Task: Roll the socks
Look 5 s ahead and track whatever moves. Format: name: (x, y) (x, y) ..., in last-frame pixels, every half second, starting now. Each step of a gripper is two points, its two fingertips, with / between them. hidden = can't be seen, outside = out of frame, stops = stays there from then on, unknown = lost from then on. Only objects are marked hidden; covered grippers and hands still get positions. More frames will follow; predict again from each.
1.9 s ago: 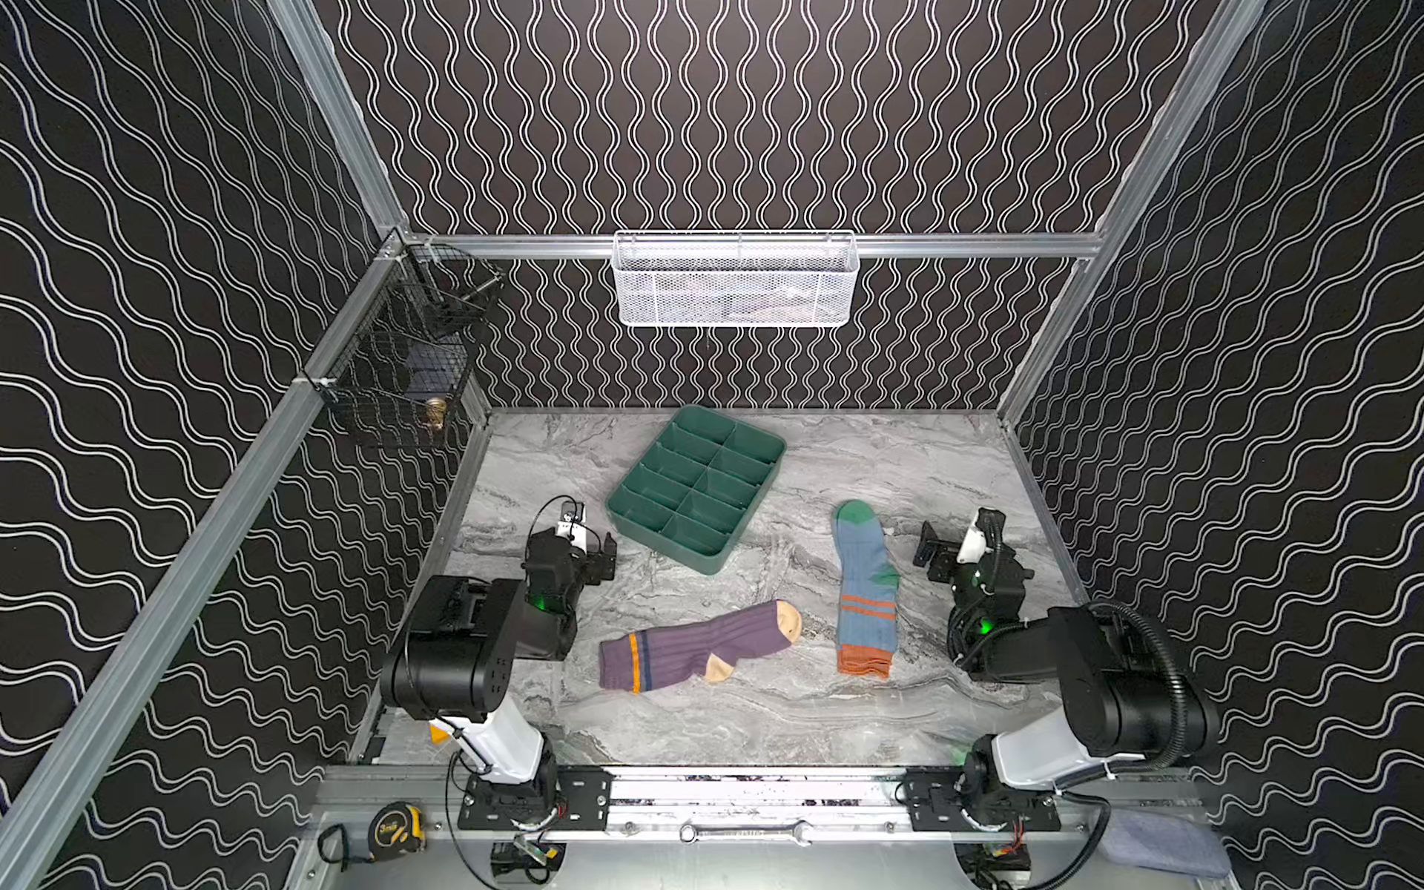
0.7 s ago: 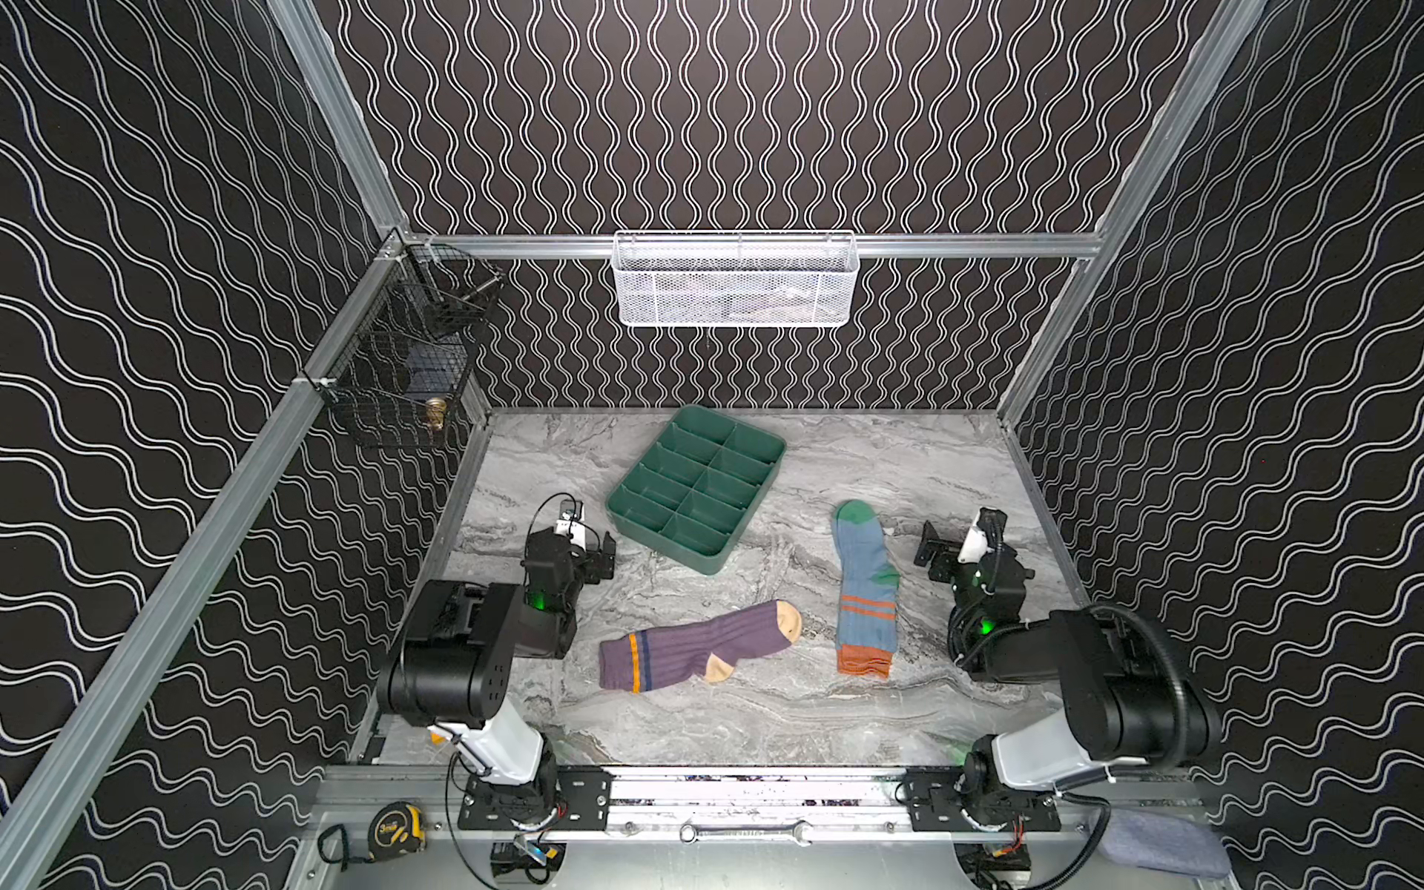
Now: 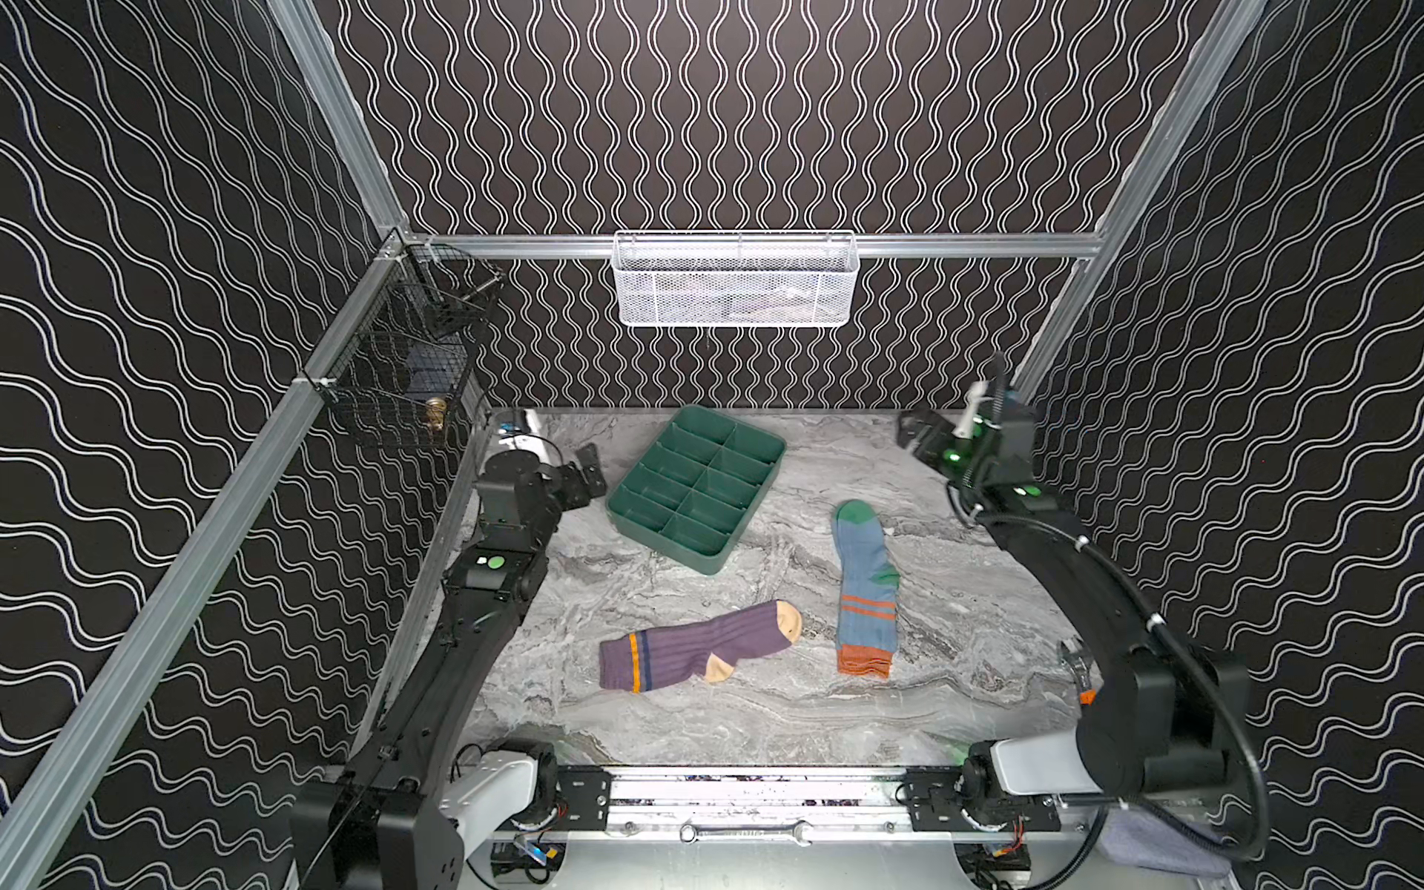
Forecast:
blue sock with orange cuff: (866, 587) (866, 587) (866, 587) (866, 587) (866, 587) (866, 587) (845, 564) (825, 541) stops
purple sock: (701, 647) (701, 647) (701, 647) (701, 647) (701, 647) (701, 647) (701, 647) (701, 647) (701, 647) (701, 647) (658, 647)
robot's left gripper: (540, 462)/(596, 449) (597, 503)/(653, 505) (597, 501)/(653, 503) (602, 503)/(657, 506) (607, 502)/(662, 506) (682, 496)/(732, 523) (715, 506)/(761, 540) (723, 533)/(762, 583) (716, 527)/(758, 577) (644, 533)/(702, 572) (599, 539)/(662, 569)
robot's right gripper: (895, 417)/(939, 440) (737, 491)/(783, 497) (737, 511)/(757, 511) (735, 494)/(740, 494) (720, 497)/(744, 492) (823, 517)/(871, 522) (810, 559)/(855, 566) (781, 515)/(822, 524) (766, 586)/(807, 581) (722, 649)/(755, 635) (662, 653)/(691, 640)

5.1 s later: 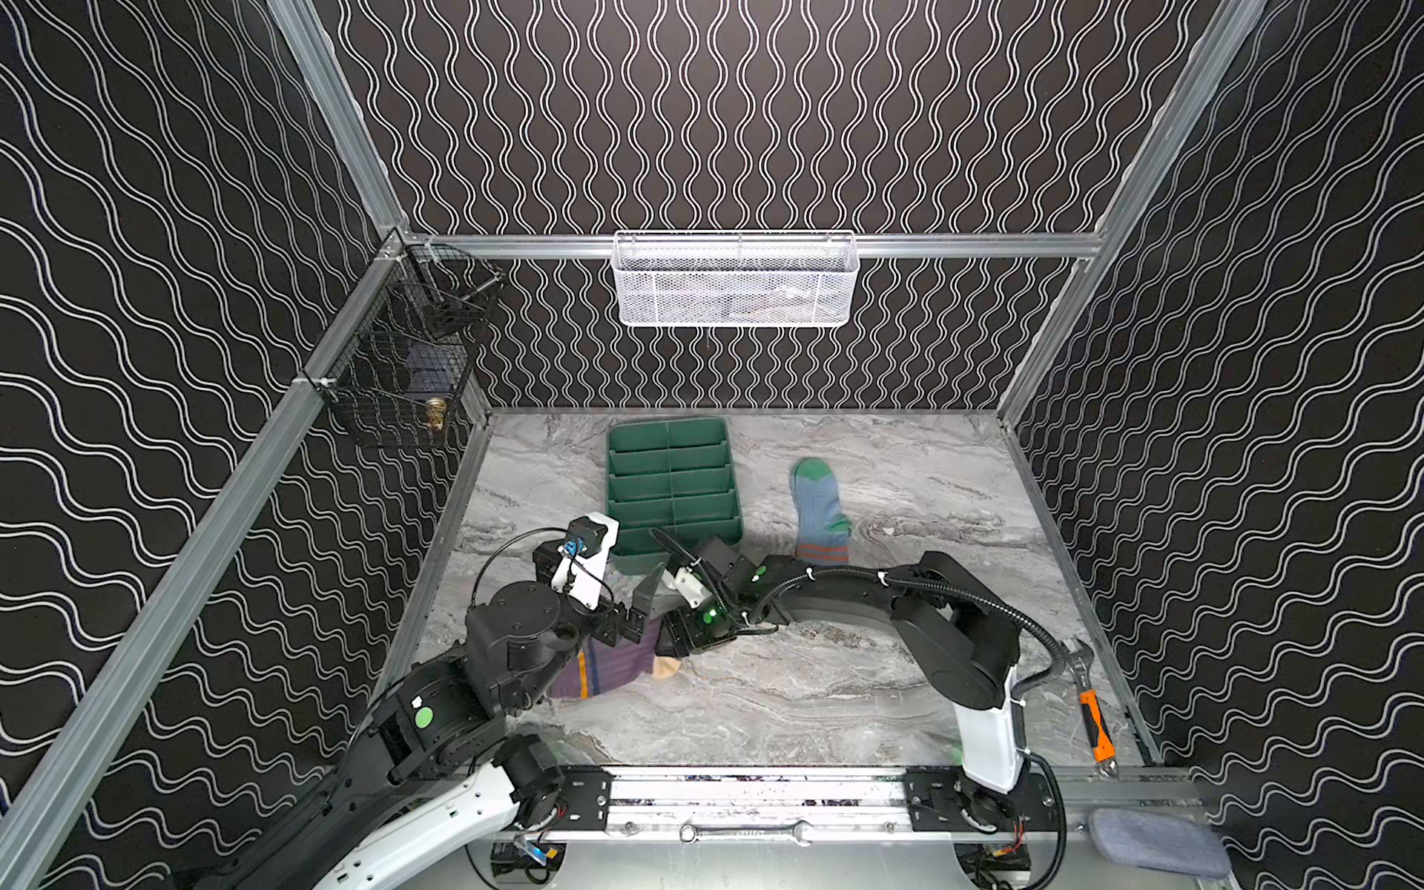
robot's left gripper: (598, 537)/(662, 567) (688, 533)/(733, 586) (725, 544)/(761, 599) (710, 555)/(745, 611) (708, 554)/(743, 610) (713, 548)/(746, 604) (740, 550)/(757, 609) (791, 636)/(777, 686) (808, 622)/(800, 664) (794, 609)/(792, 641) (800, 619)/(800, 636)
robot's right gripper: (658, 650)/(688, 638) (789, 550)/(829, 548) (843, 584)/(879, 555) (849, 648)/(854, 606) (834, 613)/(837, 586) (830, 609)/(830, 608) (818, 635)/(818, 634) stops

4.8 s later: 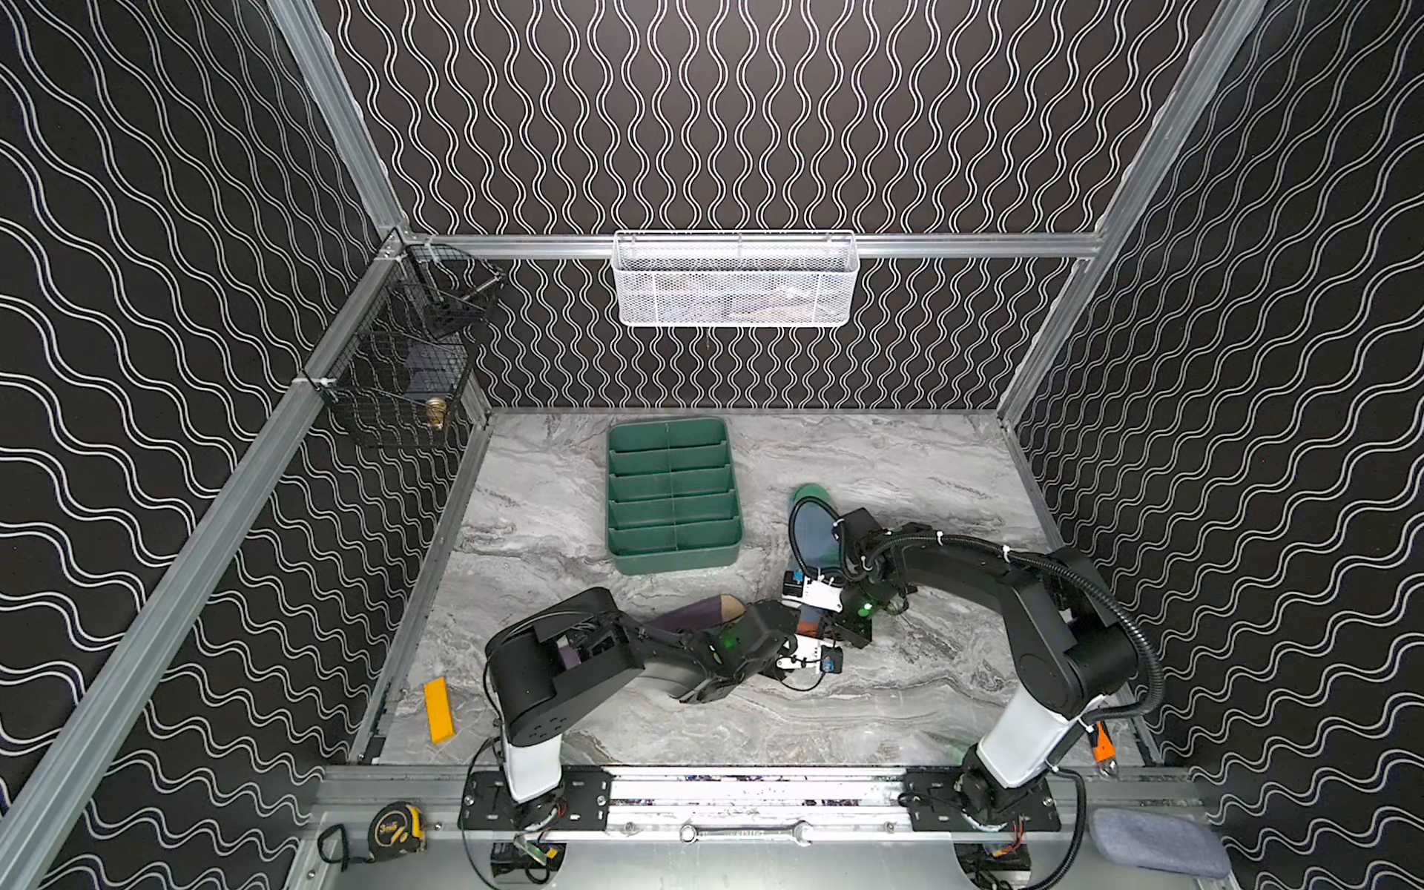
robot's left gripper: (799, 612)/(798, 639) (799, 629)/(799, 630) (793, 628)/(793, 629) (782, 620)/(783, 621) (792, 607)/(793, 608) (797, 615)/(798, 615) (796, 614)/(797, 614) (796, 612)/(797, 613) (787, 585)/(801, 600) (746, 478)/(768, 505) (759, 550)/(758, 588)
robot's right gripper: (819, 639)/(819, 639) (818, 635)/(818, 634) (826, 617)/(829, 592) (897, 509)/(922, 486) (848, 594)/(856, 565) (813, 625)/(811, 598) (810, 622)/(808, 597) (806, 614)/(806, 613) (811, 631)/(811, 631) (808, 655)/(808, 655) (805, 640)/(805, 639)

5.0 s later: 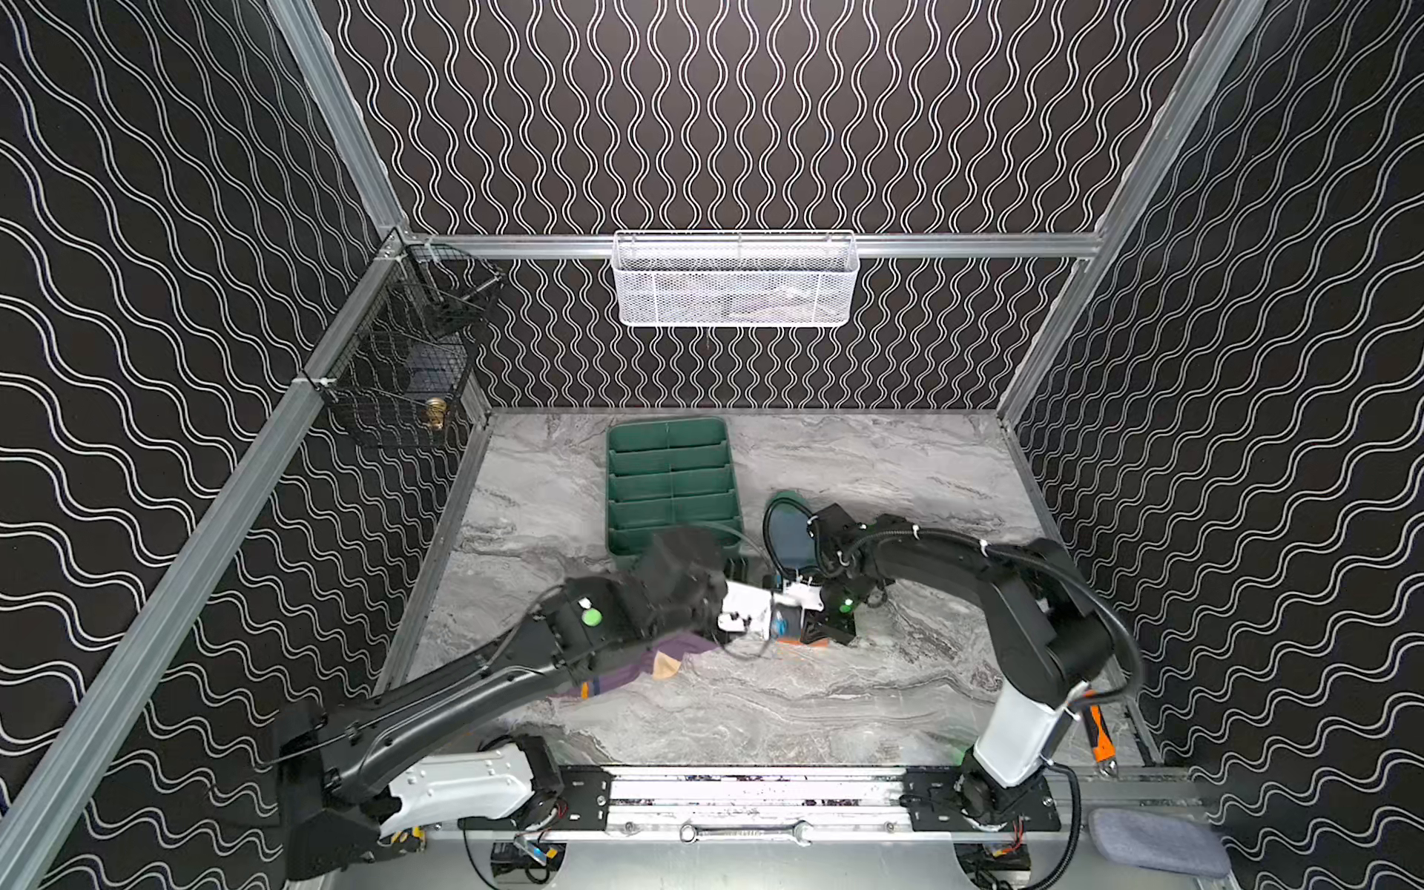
robot's left gripper: (763, 563)/(759, 600) (787, 621)/(775, 654) (790, 614)/(783, 641) (789, 628)/(788, 637) (790, 636)/(790, 638) (786, 640)/(786, 642) (786, 636)/(787, 637) (786, 631)/(786, 632) (786, 633)/(786, 634) (783, 629)/(784, 630) (767, 588)/(775, 605)
robot's right gripper: (803, 638)/(803, 638) (797, 642)/(797, 642) (796, 640)/(796, 640) (798, 636)/(798, 636) (800, 633)/(802, 611) (854, 526)/(893, 490) (869, 476)/(924, 449) (832, 638)/(834, 597) (805, 633)/(803, 599) (797, 621)/(796, 618) (807, 653)/(807, 650)

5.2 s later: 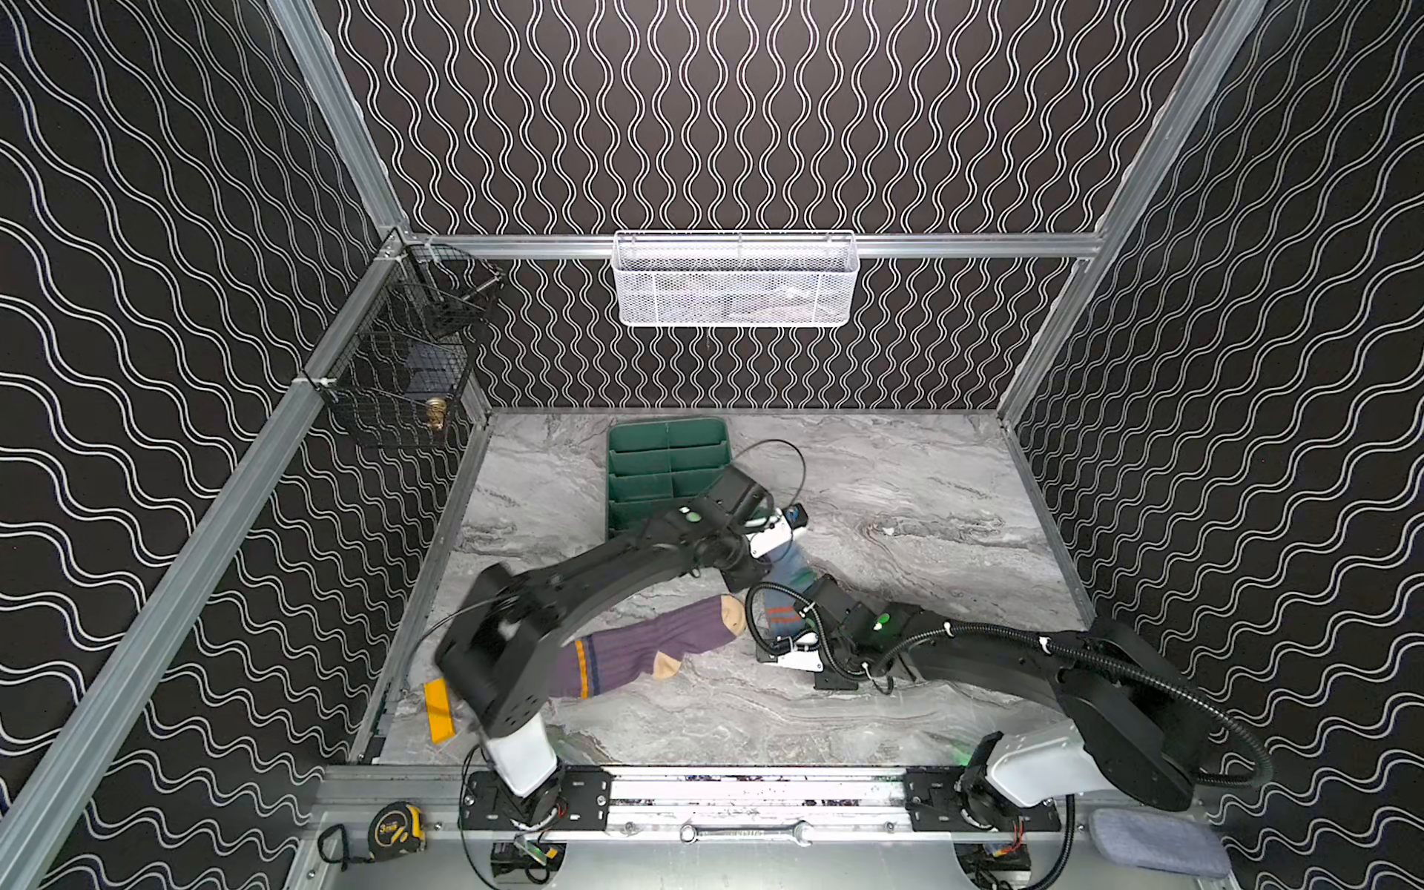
blue sock with orange cuff: (781, 578) (779, 583) (783, 585) (788, 587) (791, 582) (794, 577) (797, 572) (799, 557) (801, 554) (799, 556) (802, 570)
robot's left gripper: (756, 549)/(766, 568) (713, 523)/(725, 560) (777, 633)/(770, 667) (792, 640)/(787, 670) (793, 630)/(791, 647) (787, 644)/(787, 646) (788, 634)/(788, 637) (789, 624)/(790, 626) (792, 628)/(793, 629) (792, 637)/(793, 638) (778, 610)/(787, 624)
robot's right gripper: (809, 659)/(809, 656) (808, 653)/(808, 650) (800, 658)/(800, 656) (798, 658)/(798, 656) (801, 654)/(801, 652) (801, 636)/(802, 624) (868, 536)/(899, 506) (885, 539)/(912, 506) (830, 644)/(824, 608) (813, 625)/(810, 607) (812, 646)/(812, 643)

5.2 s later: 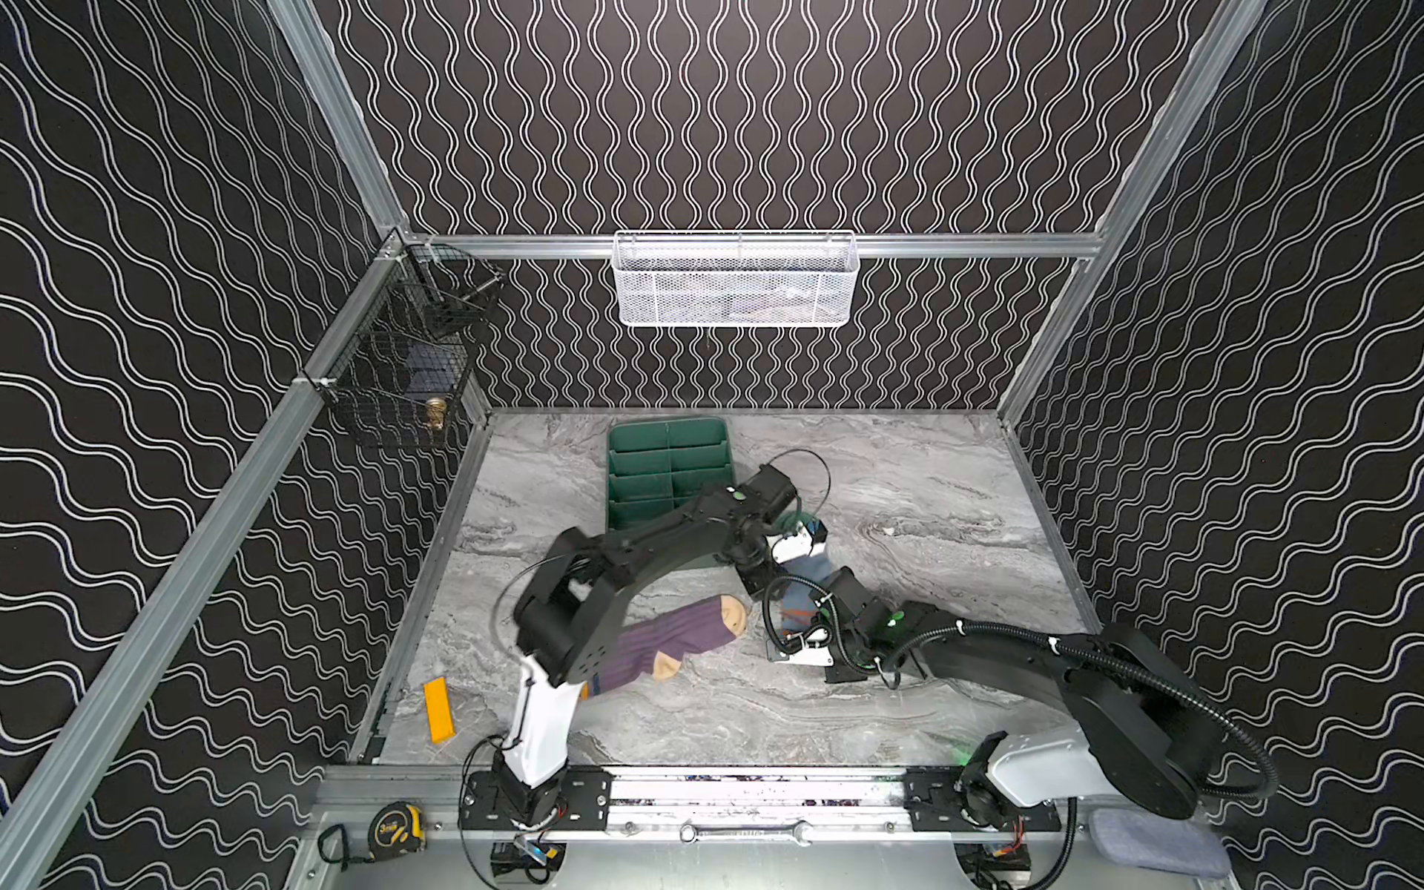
robot's left gripper: (771, 575)/(781, 594) (717, 503)/(733, 542) (779, 621)/(767, 654) (792, 621)/(786, 650) (794, 627)/(794, 630) (787, 631)/(787, 634) (786, 615)/(786, 618) (786, 616)/(787, 618) (793, 621)/(794, 623) stops
robot's right gripper: (813, 649)/(813, 646) (815, 644)/(815, 641) (807, 643)/(808, 641) (806, 642)/(807, 640) (807, 640)/(807, 638) (823, 629)/(832, 590) (884, 500)/(940, 468) (868, 597)/(907, 544) (819, 657)/(821, 611) (810, 629)/(812, 593) (809, 627)/(810, 620)

